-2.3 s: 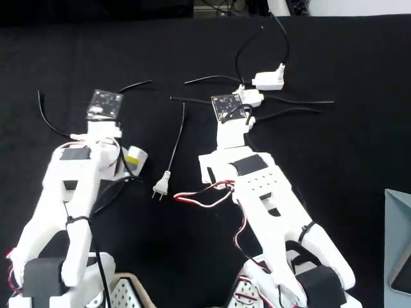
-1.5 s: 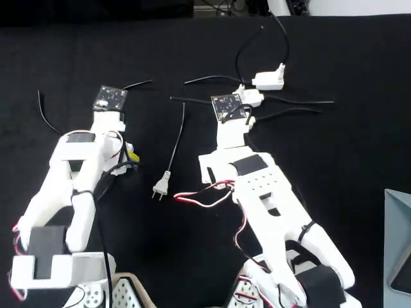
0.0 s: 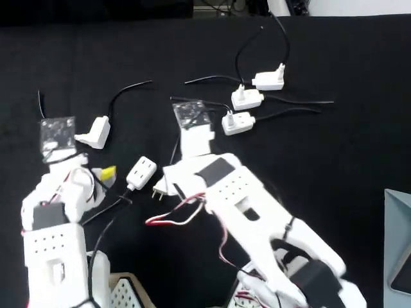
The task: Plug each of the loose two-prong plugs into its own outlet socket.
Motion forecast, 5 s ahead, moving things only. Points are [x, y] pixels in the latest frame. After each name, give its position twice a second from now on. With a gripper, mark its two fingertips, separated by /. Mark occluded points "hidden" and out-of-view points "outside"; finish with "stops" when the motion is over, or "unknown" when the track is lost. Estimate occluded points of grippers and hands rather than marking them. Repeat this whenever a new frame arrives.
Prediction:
white two-prong plug with black cord: [162, 184] [162, 184] [162, 184] [160, 185] [158, 185] [156, 184] [156, 184] [157, 184] hidden [162, 164] hidden
left gripper: [115, 167]/[82, 172] [114, 169]/[77, 172] [114, 169]/[77, 172] [114, 170]/[77, 173] [114, 170]/[77, 173] [114, 170]/[77, 173] [114, 170]/[77, 173] [115, 170]/[77, 173] [113, 166]/[77, 170] [123, 152]/[80, 157] [148, 152]/[106, 148]
right gripper: [183, 166]/[200, 157] [157, 182]/[178, 172] [154, 184]/[173, 176] [154, 186]/[169, 180] [152, 186]/[166, 181] [150, 185]/[163, 181] [151, 185]/[163, 181] [151, 185]/[163, 181] [158, 182]/[170, 176] [158, 172]/[170, 165] [157, 174]/[169, 167]

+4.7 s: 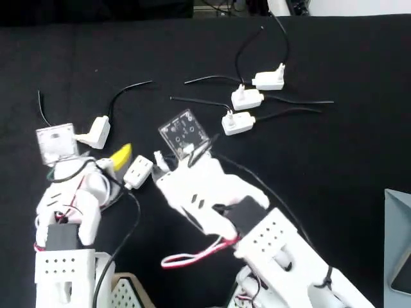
white two-prong plug with black cord: [162, 164] hidden hidden [152, 166] hidden hidden hidden hidden hidden hidden hidden
left gripper: [130, 144]/[83, 150] [159, 157]/[121, 147] [110, 149]/[69, 157] [79, 147]/[39, 165] [78, 154]/[40, 172] stops
right gripper: [156, 168]/[168, 160] [158, 178]/[169, 171] [150, 175]/[162, 166] [143, 172]/[155, 163] [139, 171]/[150, 162] [138, 172]/[148, 163] [138, 173]/[148, 164] [138, 174]/[148, 165] [137, 174]/[148, 165] [138, 175]/[148, 166] [145, 168]/[155, 159]

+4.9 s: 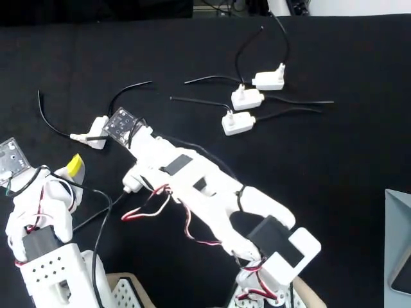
white outlet socket with black cord: [136, 176] [169, 142] [180, 127] [185, 121] stops
left gripper: [78, 154]/[40, 172] [78, 154]/[40, 172] [79, 155]/[41, 172] [73, 158]/[46, 170] [71, 158]/[56, 165] [89, 159]/[76, 165] [108, 165]/[96, 170] [115, 175]/[107, 178] [114, 189]/[108, 187] stops
right gripper: [138, 175]/[148, 166] [171, 137]/[181, 129] [183, 124]/[195, 115] [187, 125]/[204, 117] [202, 139]/[217, 134] [212, 156]/[225, 153] [213, 175]/[224, 173] [215, 191]/[223, 189] stops

